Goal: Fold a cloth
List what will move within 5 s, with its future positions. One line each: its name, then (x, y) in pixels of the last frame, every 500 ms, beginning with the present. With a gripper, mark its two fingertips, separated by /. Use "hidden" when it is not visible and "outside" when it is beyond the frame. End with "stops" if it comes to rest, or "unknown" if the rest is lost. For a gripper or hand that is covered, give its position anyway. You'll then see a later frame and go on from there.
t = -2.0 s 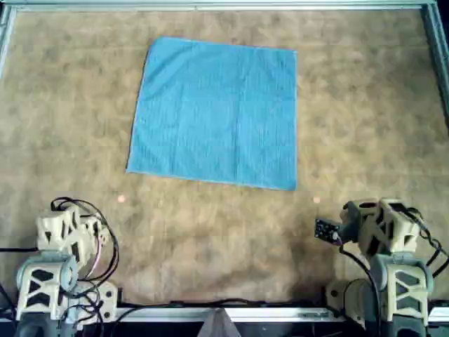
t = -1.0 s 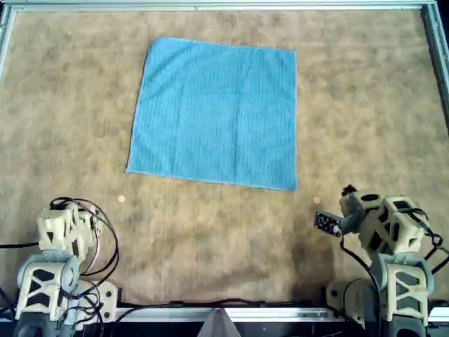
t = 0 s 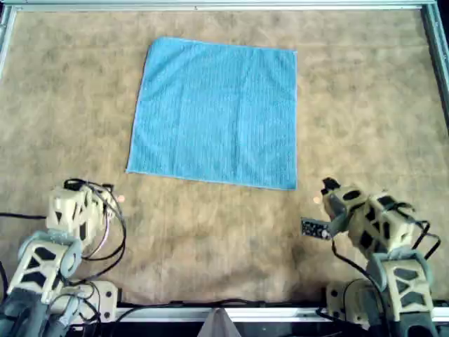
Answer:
left gripper: (107, 185)/(113, 186) (118, 181)/(124, 184) (122, 177)/(129, 181) (126, 173)/(133, 178) (127, 171)/(134, 177) (133, 166)/(139, 171) (134, 164)/(140, 169) (135, 164)/(140, 168) (136, 164)/(140, 168) (136, 165)/(139, 168) (134, 168)/(137, 171)
right gripper: (323, 180)/(329, 178) (298, 185)/(302, 180) (296, 187)/(300, 182) (294, 189)/(298, 184) (293, 187)/(297, 180) (289, 185)/(294, 177) (286, 174)/(290, 168) (286, 172)/(290, 167) (286, 170)/(289, 166) (288, 172)/(291, 168) (292, 177)/(295, 174)

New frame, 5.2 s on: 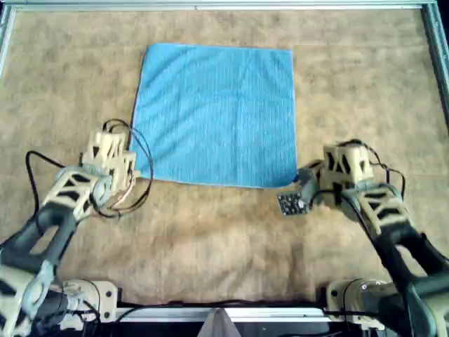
blue cloth: (216, 117) (212, 127) (212, 127) (212, 127) (212, 127) (214, 131) (212, 126) (210, 114) (210, 103) (208, 97) (208, 97)
left gripper: (133, 169)/(136, 172) (133, 187)/(136, 190) (133, 187)/(136, 190) (133, 187)/(136, 190) (133, 187)/(136, 190) (133, 187)/(136, 190) (136, 176)/(139, 178) (139, 136)/(142, 139) (134, 97)/(137, 99) (130, 83)/(133, 85) (128, 84)/(135, 86)
right gripper: (294, 180)/(297, 176) (297, 191)/(302, 185) (295, 189)/(299, 183) (293, 186)/(296, 181) (290, 182)/(293, 178) (295, 197)/(297, 194) (292, 175)/(295, 171) (282, 125)/(286, 121) (276, 85)/(280, 81) (276, 69)/(281, 65) (274, 67)/(280, 61)

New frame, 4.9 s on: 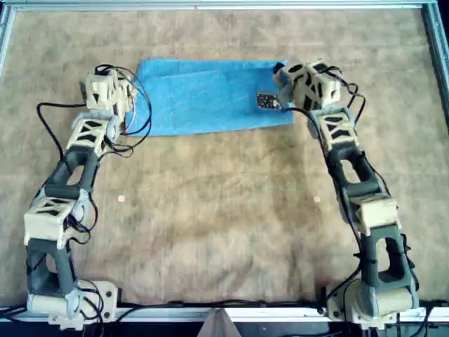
left gripper: (129, 84)/(135, 86) (126, 81)/(132, 84) (89, 90)/(96, 92) (84, 135)/(90, 137) (89, 163)/(95, 163) (93, 167)/(99, 168) (102, 157)/(109, 159) (118, 144)/(125, 147) (134, 130)/(142, 134) (141, 124)/(149, 129) (144, 121)/(151, 126)
right gripper: (273, 68)/(279, 62) (278, 60)/(284, 56) (304, 85)/(309, 79) (319, 142)/(325, 136) (321, 163)/(327, 159) (330, 154)/(337, 152) (327, 143)/(333, 140) (308, 132)/(314, 127) (289, 121)/(294, 115) (284, 116)/(288, 110) (278, 113)/(283, 107)

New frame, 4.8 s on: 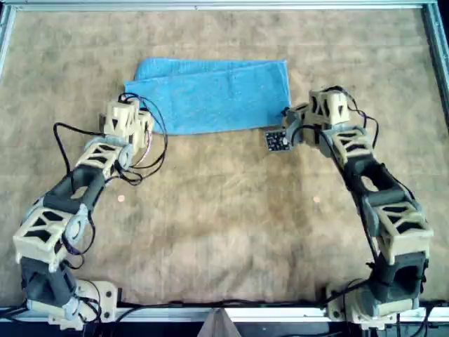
blue cloth: (208, 96) (208, 95) (208, 95) (209, 102) (209, 121) (208, 127) (213, 142) (217, 153) stops
left gripper: (144, 121)/(152, 126) (145, 121)/(151, 125) (147, 123)/(150, 125) (146, 129)/(149, 131) (140, 147)/(143, 149) (140, 156)/(143, 158) (145, 169)/(148, 172) (147, 179)/(150, 182) (136, 174)/(140, 177) (125, 169)/(130, 172) (82, 159)/(88, 159)
right gripper: (282, 114)/(287, 107) (273, 112)/(277, 107) (274, 117)/(276, 113) (277, 126)/(279, 122) (286, 145)/(289, 142) (288, 151)/(291, 147) (293, 169)/(296, 165) (298, 183)/(301, 179) (304, 185)/(308, 181) (309, 187)/(316, 183) (311, 185)/(317, 181)

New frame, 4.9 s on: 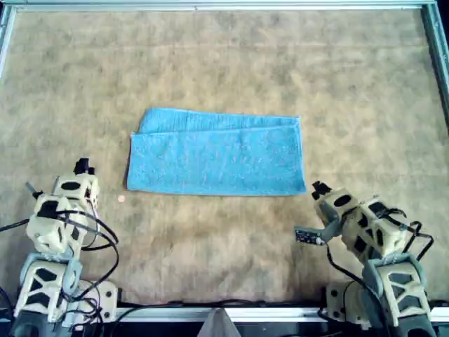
blue cloth: (217, 154) (217, 154) (217, 154) (217, 154) (217, 153) (216, 152) (210, 152) (188, 151) (176, 152) stops
right gripper: (312, 185)/(319, 181) (306, 186)/(312, 181) (301, 190)/(306, 183) (296, 188)/(301, 182) (295, 176)/(299, 171) (297, 172)/(300, 168) (281, 153)/(284, 149) (205, 144)/(208, 140) (150, 162)/(152, 157) (157, 161)/(159, 156) (197, 143)/(201, 137)

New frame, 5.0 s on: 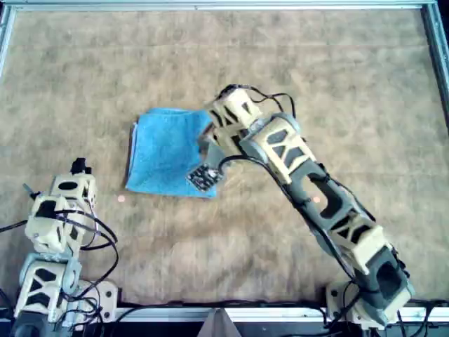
right gripper: (197, 143)/(201, 137) (262, 123)/(267, 117) (324, 148)/(330, 142) (346, 146)/(353, 142) (356, 138)/(364, 136) (359, 138)/(369, 135) stops

